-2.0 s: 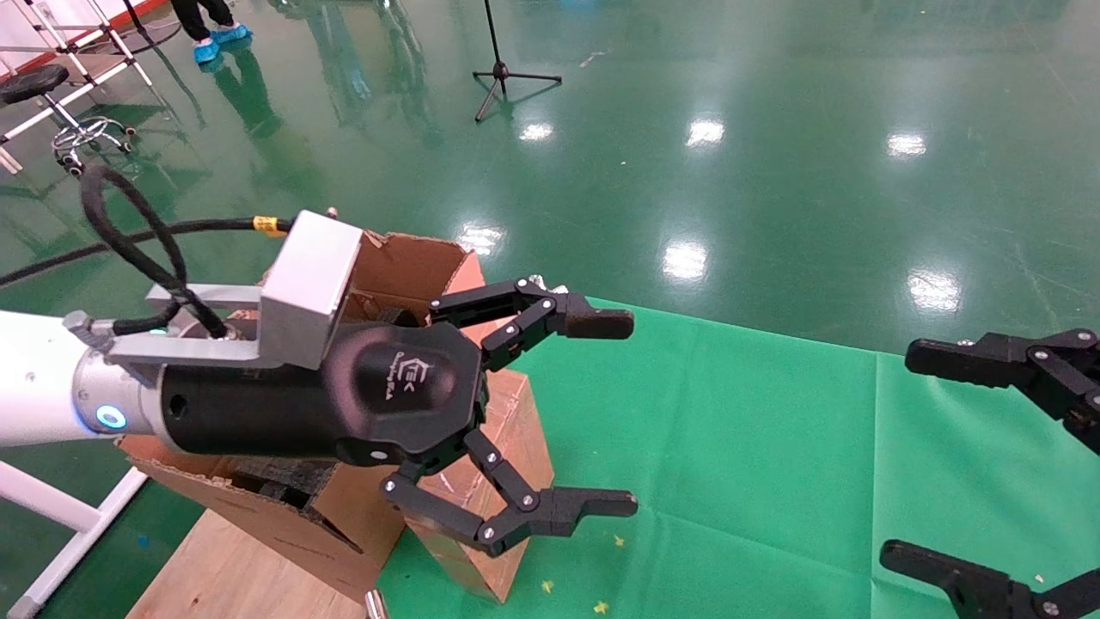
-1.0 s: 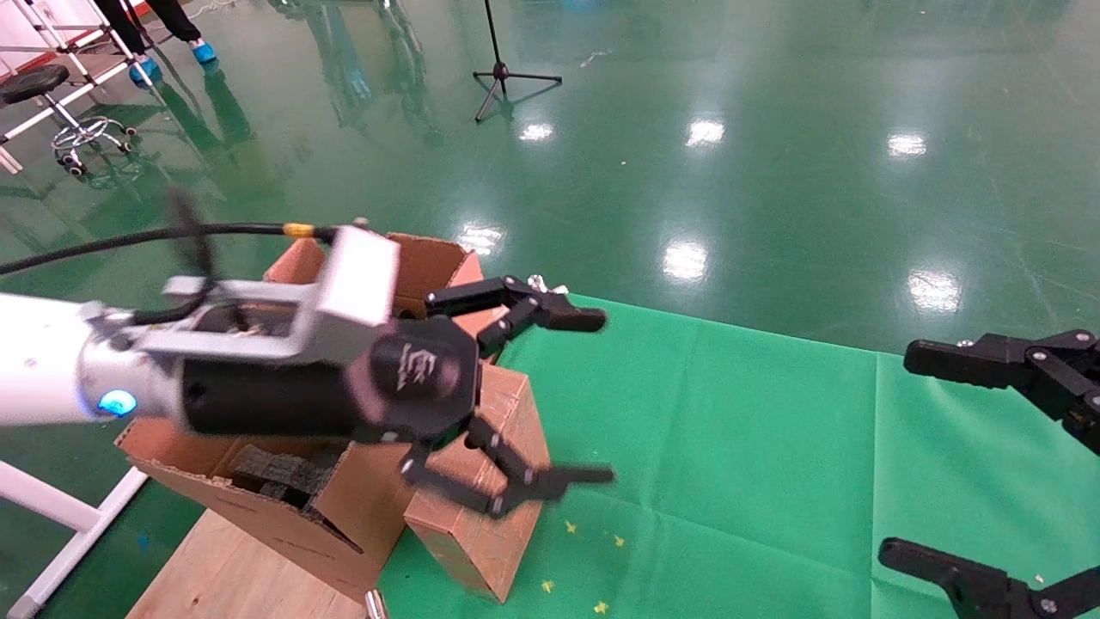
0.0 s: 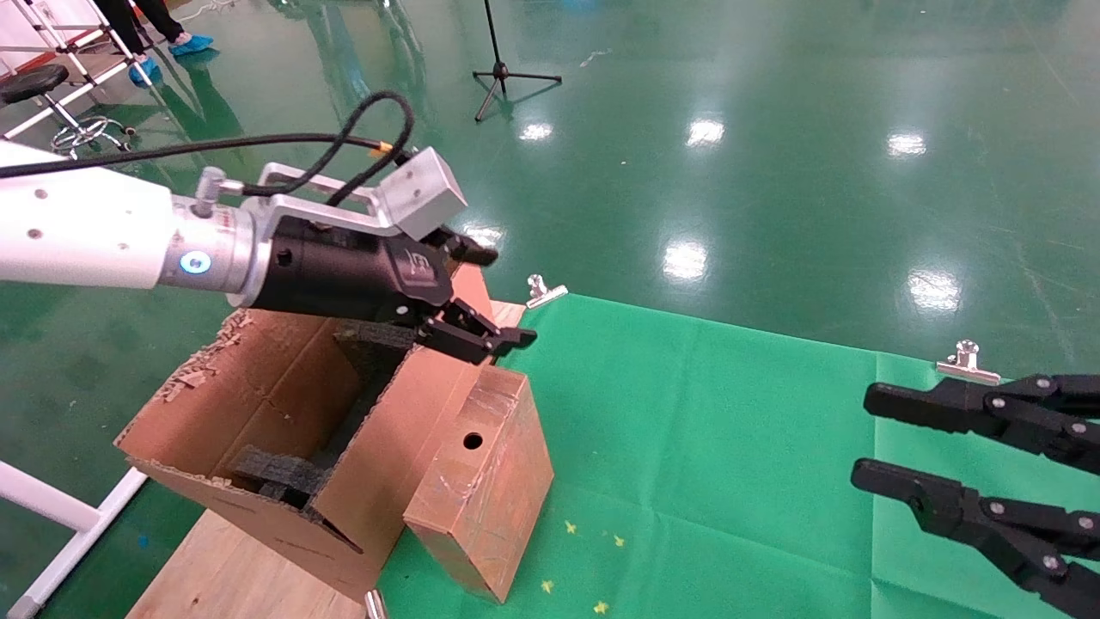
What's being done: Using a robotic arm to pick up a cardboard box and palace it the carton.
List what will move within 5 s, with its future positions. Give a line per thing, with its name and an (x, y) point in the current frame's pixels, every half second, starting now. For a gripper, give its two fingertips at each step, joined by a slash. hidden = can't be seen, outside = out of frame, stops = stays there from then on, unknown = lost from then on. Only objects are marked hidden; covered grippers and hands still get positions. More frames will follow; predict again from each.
small taped cardboard box: (479, 481) (479, 481) (479, 481) (479, 481) (479, 481) (463, 465) (379, 385) (296, 304) (250, 276) (260, 326) (270, 377)
robot's left gripper: (530, 338)/(505, 270) (519, 356)/(477, 310) (531, 412)/(484, 374) (522, 451)/(479, 406) (519, 452)/(478, 407) (519, 447)/(484, 410) (512, 373)/(496, 354) (372, 180)/(361, 167) (260, 253)/(248, 244) (247, 285)/(235, 277) (270, 322)/(259, 315)
robot's right gripper: (1031, 541)/(1039, 450) (1023, 503)/(1025, 477) (1022, 495)/(1023, 485) (1023, 494)/(1024, 485) (1023, 498)/(1024, 481) (1027, 528)/(1034, 458) (1056, 587)/(1067, 425) (1078, 615)/(1087, 414) stops

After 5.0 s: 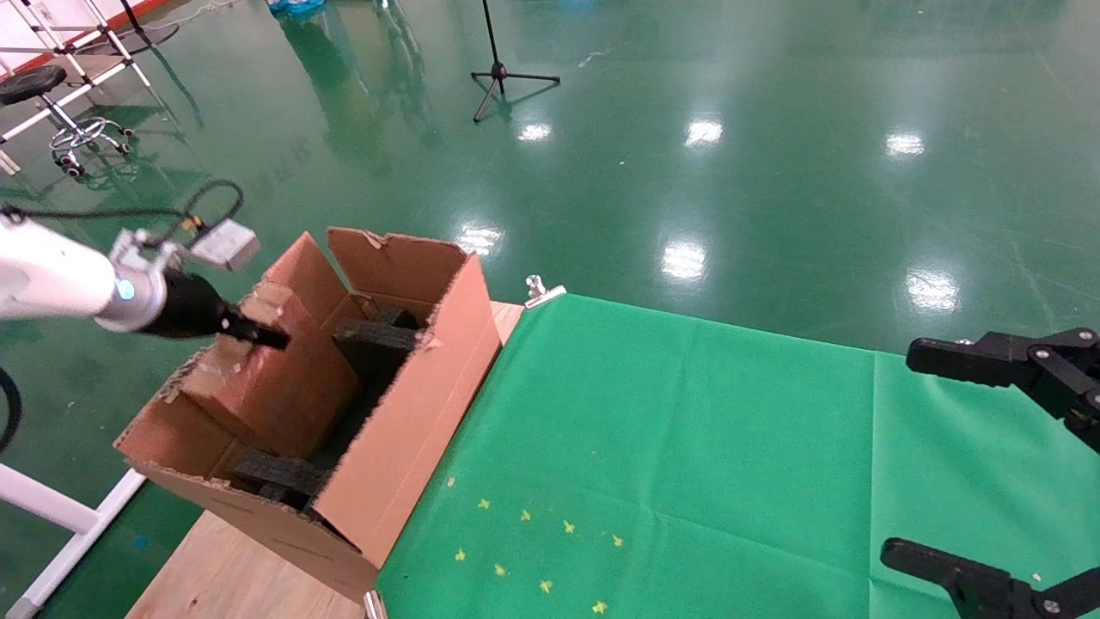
small taped cardboard box: (270, 377) (273, 411) (277, 414) (306, 402) (332, 445) (332, 445) (332, 445) (332, 445) (332, 445) (332, 445) hidden
robot's left gripper: (270, 322)/(259, 315) (287, 373)/(277, 368) (291, 382)/(279, 376) (295, 366)/(270, 352) (322, 284)/(284, 258) (343, 263)/(302, 229) (430, 270)/(395, 229) (515, 293)/(487, 238) (581, 346)/(561, 264) (624, 468)/(621, 328) (627, 511)/(630, 350)

